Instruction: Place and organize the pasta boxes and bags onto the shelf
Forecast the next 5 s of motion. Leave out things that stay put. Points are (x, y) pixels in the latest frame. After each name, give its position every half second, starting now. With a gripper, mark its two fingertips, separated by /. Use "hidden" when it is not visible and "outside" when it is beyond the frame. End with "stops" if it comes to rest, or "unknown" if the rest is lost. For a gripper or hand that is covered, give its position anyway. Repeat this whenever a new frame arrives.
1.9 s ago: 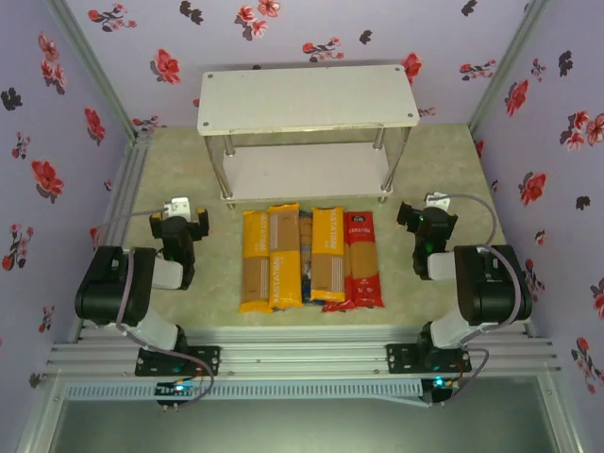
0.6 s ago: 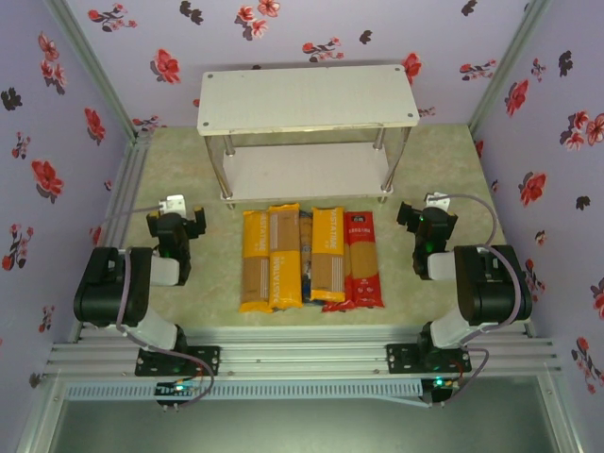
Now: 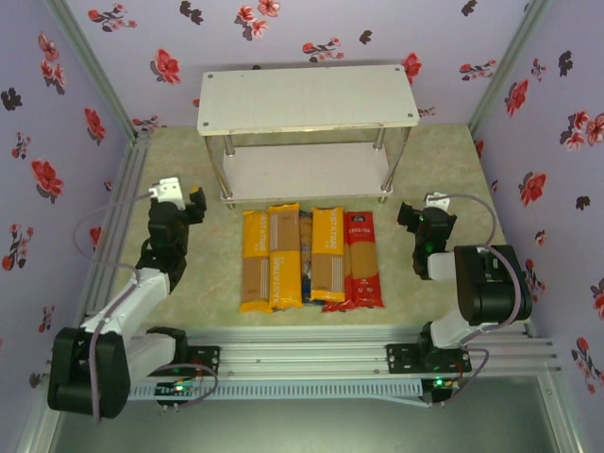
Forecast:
yellow spaghetti bag: (327, 254) (327, 254) (327, 254) (327, 254) (327, 254) (327, 254) (327, 254) (327, 253) (331, 253) (341, 235) (350, 193)
robot's left gripper: (170, 191)/(194, 188) (205, 197)/(229, 198) (220, 212)/(241, 213) (235, 238)/(255, 238) (230, 245)/(251, 245) (231, 246)/(253, 246) (230, 247)/(252, 247) (230, 247)/(251, 247) (232, 246)/(251, 246) (234, 244)/(252, 244) (237, 240)/(256, 240)
robot's right gripper: (411, 204)/(442, 212) (410, 180)/(440, 187) (372, 216)/(403, 216) (335, 263)/(364, 258) (322, 270)/(351, 267) (316, 273)/(348, 271) (313, 273)/(344, 271) (321, 272)/(334, 271) (325, 270)/(336, 270) (337, 255)/(348, 254) (346, 206)/(357, 205)

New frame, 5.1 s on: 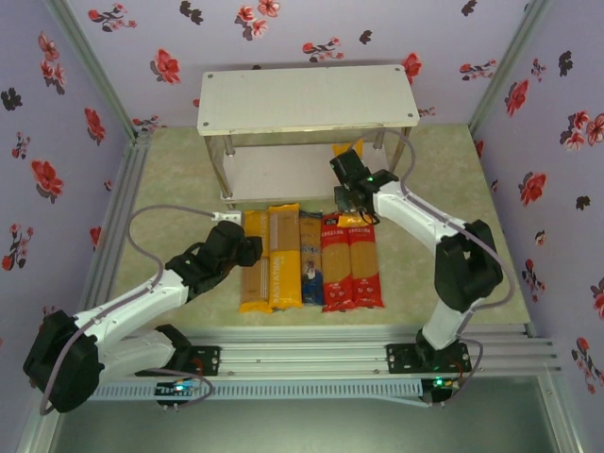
yellow spaghetti bag: (351, 183) (353, 171) (354, 161) stops
robot's left gripper: (237, 240)/(256, 240) (237, 240)/(256, 240) (238, 239)/(257, 239) (235, 241)/(257, 241) (236, 243)/(260, 243) (237, 243)/(258, 243) (234, 252)/(255, 251) (260, 267)/(284, 268) (268, 270)/(296, 271) (273, 270)/(299, 272) (289, 266)/(290, 266)
robot's right gripper: (346, 200)/(357, 199) (351, 186)/(361, 185) (350, 175)/(360, 174) (350, 175)/(360, 174) (344, 182)/(368, 181) (348, 179)/(378, 179) (318, 235)/(349, 230) (321, 246)/(352, 243) (325, 237)/(357, 234) (332, 232)/(365, 231) (332, 234)/(365, 233)

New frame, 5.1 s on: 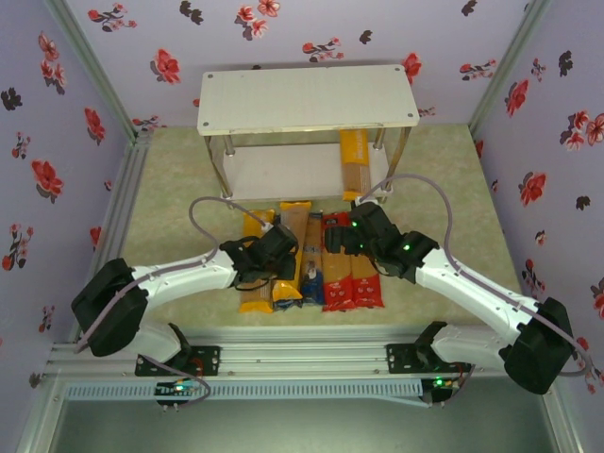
yellow spaghetti bag: (291, 250) (288, 232) (296, 210) (310, 185) (321, 168) (325, 168) stops
robot's left gripper: (288, 266)/(291, 266) (280, 257)/(282, 257) (293, 210)/(295, 210) (309, 191)/(311, 191) (319, 179)/(322, 179) (319, 179)/(327, 178) (322, 173)/(336, 171) (308, 178)/(327, 178) (259, 233)/(280, 235) (234, 274)/(263, 272) (241, 274)/(271, 271)
robot's right gripper: (332, 234)/(365, 233) (340, 230)/(372, 230) (353, 229)/(386, 229) (358, 225)/(392, 225) (360, 224)/(394, 225) (361, 223)/(395, 224) (362, 222)/(396, 224) (362, 222)/(397, 223) (355, 227)/(388, 229) (351, 230)/(383, 233) (350, 230)/(384, 233)

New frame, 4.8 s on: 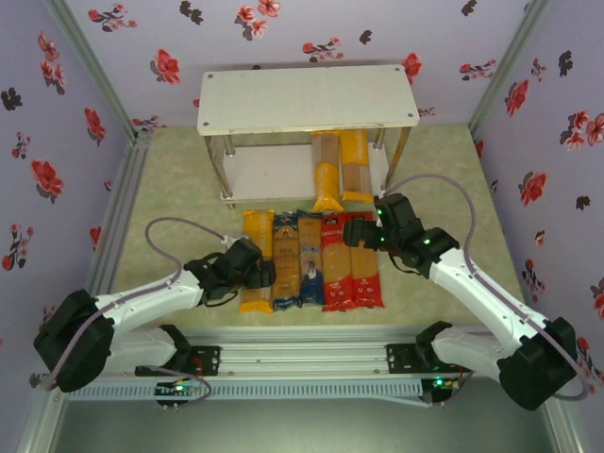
yellow spaghetti bag: (257, 261) (257, 261) (256, 257) (259, 252) (257, 252) (270, 220) (283, 188) (291, 175) (297, 171) stops
robot's left gripper: (238, 274)/(269, 270) (239, 278)/(270, 274) (243, 277)/(261, 275) (258, 267)/(261, 267) (249, 275)/(253, 275) (255, 257)/(259, 257) (276, 205)/(279, 204) (286, 191)/(289, 190) (293, 186)/(296, 185) (296, 184)/(299, 183) (294, 184)/(302, 182)
robot's right gripper: (350, 230)/(384, 233) (351, 229)/(384, 232) (351, 229)/(384, 232) (351, 229)/(384, 232) (351, 228)/(384, 231) (349, 226)/(382, 229) (345, 217)/(379, 221) (345, 216)/(378, 219) stops

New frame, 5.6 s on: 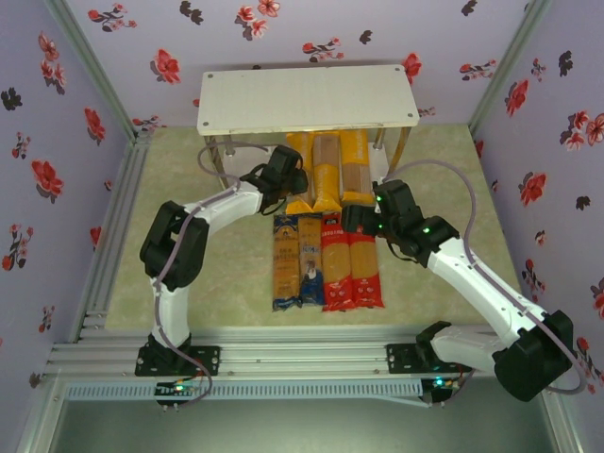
clear spaghetti bag with dark blue ends: (286, 261) (286, 261) (286, 261) (286, 261) (286, 261) (286, 261) (286, 261) (286, 261) (284, 260) (277, 257) (260, 254)
robot's left gripper: (292, 181)/(301, 179) (285, 174)/(294, 172) (289, 182)/(297, 181) (274, 185)/(292, 185) (259, 254)/(280, 255) (267, 262)/(290, 261) (270, 264)/(295, 264) (273, 265)/(299, 265) (274, 265)/(289, 264) (275, 260)/(277, 260) (248, 269)/(251, 268)

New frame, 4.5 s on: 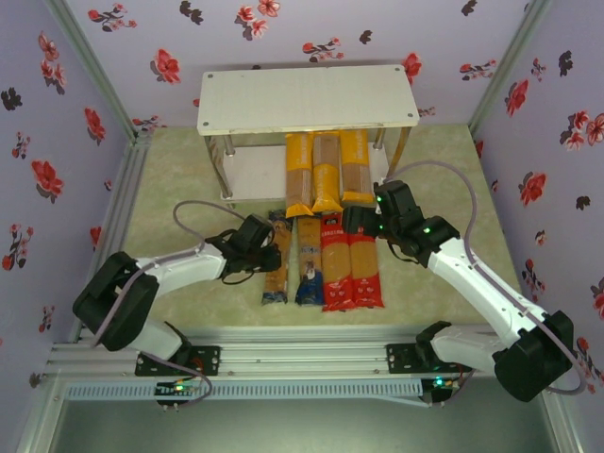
clear spaghetti bag with dark blue ends: (277, 257) (260, 254) (251, 236) (263, 198) (272, 175) (273, 171) stops
robot's left gripper: (274, 261)/(277, 260) (248, 269)/(251, 268) (246, 241)/(249, 241) (261, 192)/(264, 192) (270, 178)/(272, 178) (270, 176)/(272, 176) (265, 169)/(274, 169) (258, 168)/(279, 168) (264, 162)/(287, 165) (280, 244)/(306, 250) (291, 264)/(317, 266)

